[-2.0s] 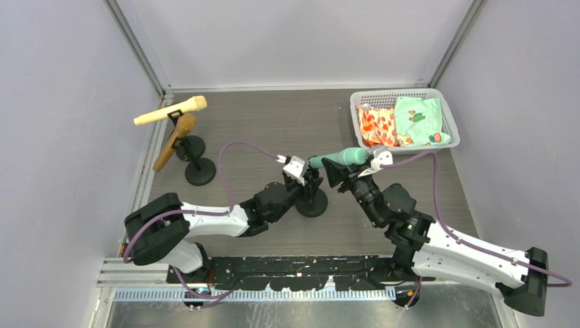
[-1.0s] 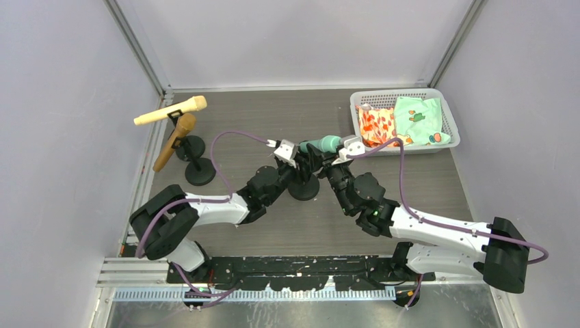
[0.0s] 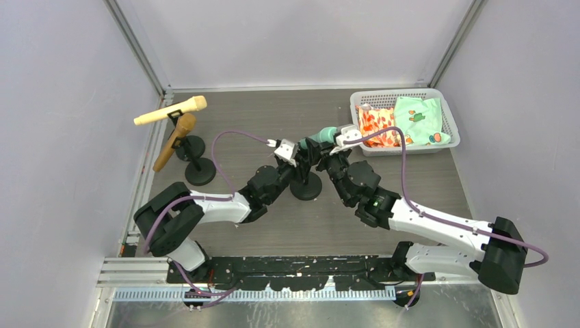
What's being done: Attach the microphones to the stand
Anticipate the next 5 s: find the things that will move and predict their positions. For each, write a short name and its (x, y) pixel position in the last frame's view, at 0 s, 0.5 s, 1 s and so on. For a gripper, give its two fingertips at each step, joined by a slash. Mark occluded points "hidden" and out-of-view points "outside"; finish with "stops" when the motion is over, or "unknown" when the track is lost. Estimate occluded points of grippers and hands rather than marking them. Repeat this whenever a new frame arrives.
green microphone: (320, 139) (315, 135) (311, 132) (310, 132) (313, 139) (309, 138) (312, 141) stops
robot's left gripper: (309, 154)/(315, 157) (309, 154)/(315, 157) (308, 154)/(314, 156) (308, 155)/(314, 158) (312, 160)/(318, 164) (310, 158)/(316, 161) (311, 160)/(316, 163) (313, 163)/(319, 167) stops
robot's right gripper: (308, 140)/(320, 137) (304, 139)/(315, 135) (300, 138)/(311, 135) (297, 138)/(308, 135) (304, 146)/(315, 142) (306, 160)/(328, 149) (320, 151)/(345, 141) (313, 148)/(341, 143) (311, 144)/(337, 140) (310, 146)/(332, 142) (311, 146)/(327, 143)

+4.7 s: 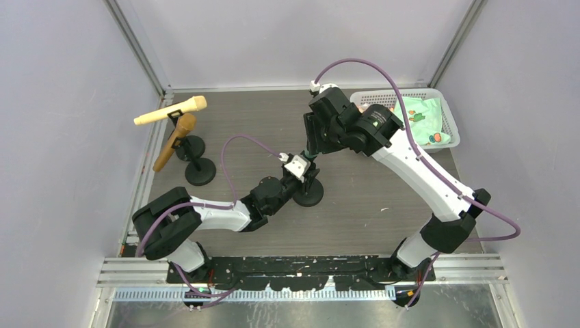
green microphone: (314, 144) (312, 144) (311, 143) hidden hidden hidden hidden (315, 163) (310, 169) (303, 172) (302, 173)
black microphone stand: (308, 183) (308, 183) (308, 183) (308, 183) (307, 183) (307, 185) (306, 188) (306, 191) (306, 194) stops
robot's left gripper: (313, 164)/(319, 168) (312, 164)/(318, 168) (312, 164)/(317, 168) (312, 164)/(317, 168) (311, 165)/(316, 168) (311, 165)/(317, 169) (311, 167)/(316, 171) (313, 170)/(318, 174) (312, 172)/(320, 179) (303, 175)/(318, 186) (297, 182)/(313, 195)
robot's right gripper: (311, 147)/(327, 143) (309, 146)/(325, 142) (306, 148)/(322, 143) (304, 151)/(319, 146) (304, 150)/(319, 145) (304, 149)/(319, 146) (306, 153)/(322, 151) (312, 154)/(328, 154) (311, 157)/(327, 157) (303, 182)/(318, 176) (305, 181)/(320, 175)

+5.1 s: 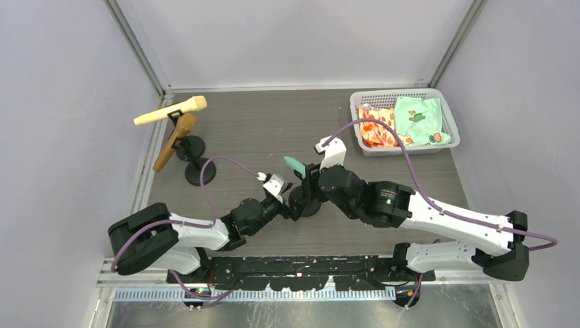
green microphone: (303, 173) (304, 175) (305, 176) (305, 176) (305, 173) (279, 152) (250, 136) (226, 123) stops
black microphone stand: (305, 196) (302, 198) (301, 198) (302, 198) (302, 198) (276, 177) (253, 164) (234, 154) stops
robot's left gripper: (293, 183)/(309, 196) (285, 183)/(302, 196) (285, 184)/(302, 197) (289, 176)/(305, 188) (307, 175)/(311, 178) (278, 155)/(284, 157) (230, 130)/(235, 129) (219, 135)/(239, 132) (224, 153)/(251, 151) (218, 173)/(246, 172) (203, 183)/(233, 186)
robot's right gripper: (305, 180)/(320, 175) (297, 173)/(317, 163) (327, 175)/(345, 166) (334, 181)/(352, 173) (333, 183)/(352, 175) (332, 187)/(351, 179) (331, 192)/(349, 184) (331, 193)/(349, 184) (330, 193)/(352, 185) (347, 175)/(375, 176) (379, 176)/(408, 176)

